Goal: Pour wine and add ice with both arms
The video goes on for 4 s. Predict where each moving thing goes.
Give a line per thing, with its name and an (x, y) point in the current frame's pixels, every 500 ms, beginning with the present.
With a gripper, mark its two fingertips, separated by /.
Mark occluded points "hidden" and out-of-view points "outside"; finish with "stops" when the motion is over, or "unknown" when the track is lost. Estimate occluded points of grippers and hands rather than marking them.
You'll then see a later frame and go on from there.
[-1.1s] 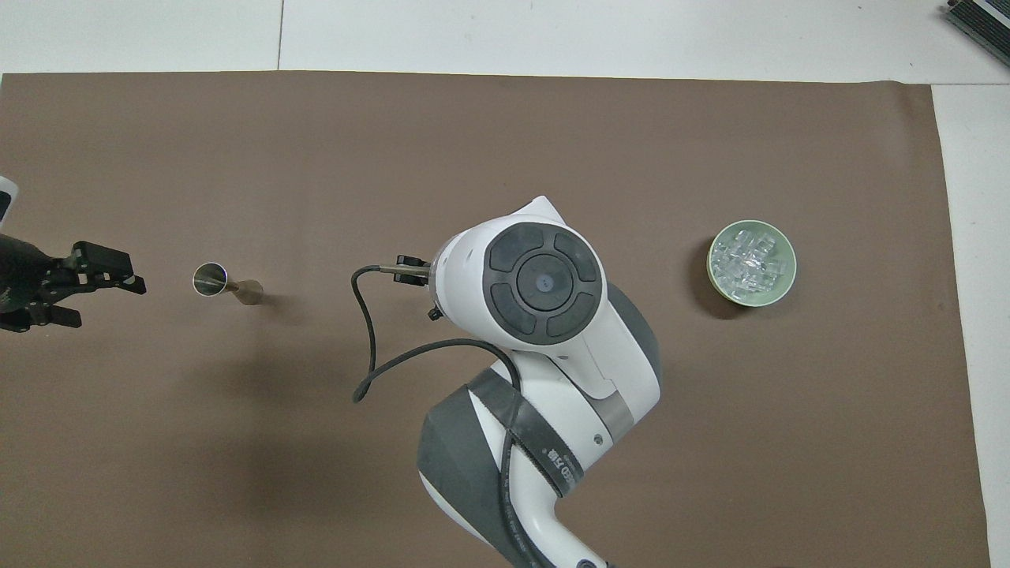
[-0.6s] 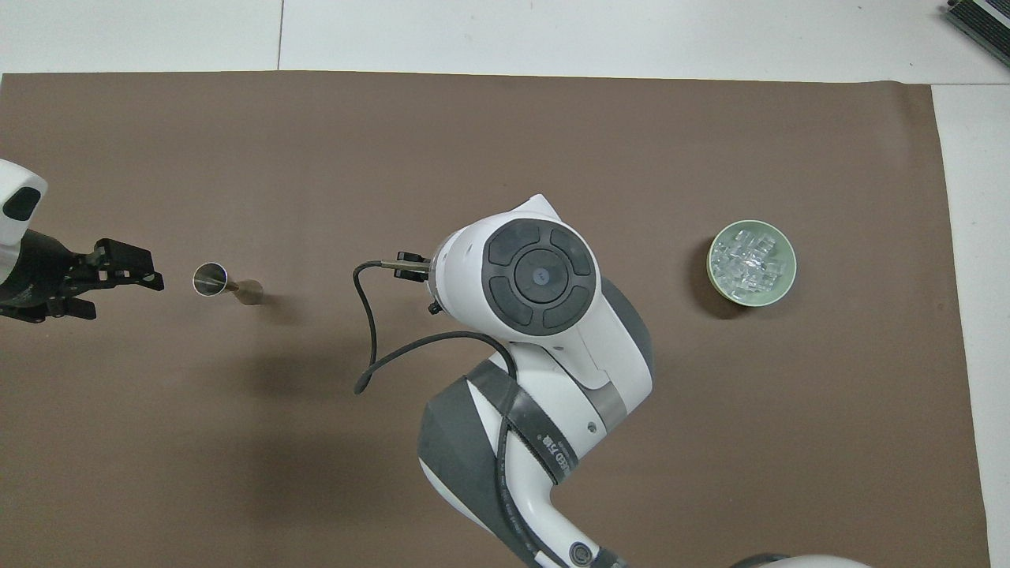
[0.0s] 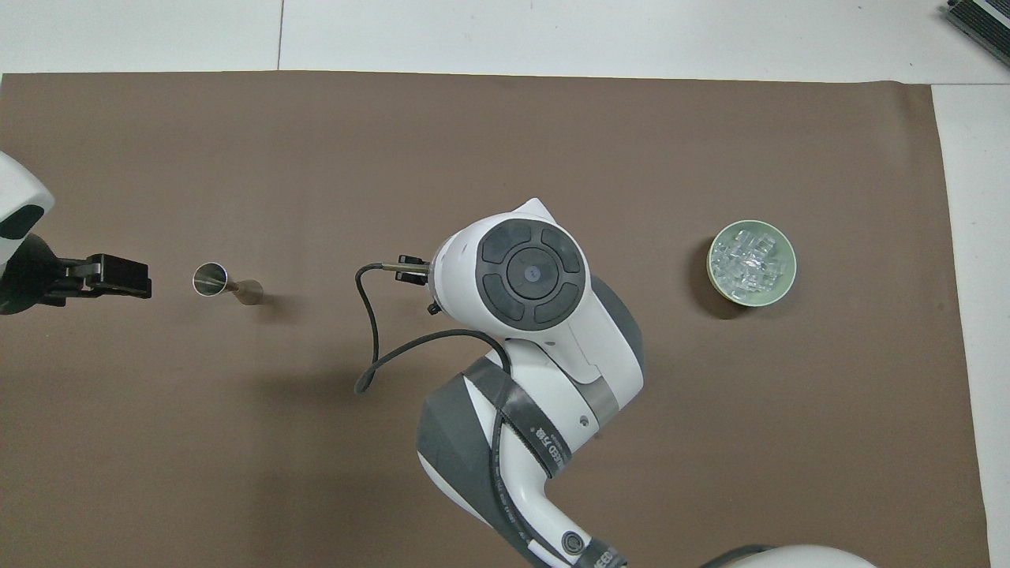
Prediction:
robot's left gripper: (145, 288)/(64, 296) (117, 308)/(29, 309) (110, 300)/(20, 298) (122, 294)/(32, 292) (119, 285)/(30, 284) (106, 282)/(13, 282) stops
robot's right gripper: (458, 280)/(438, 276) (462, 280)/(434, 275) (462, 280)/(433, 274) (501, 278)/(432, 264) (605, 282)/(532, 260) (751, 278)/(672, 259) (846, 274)/(764, 260) (899, 259)/(812, 244) (908, 261)/(818, 250)

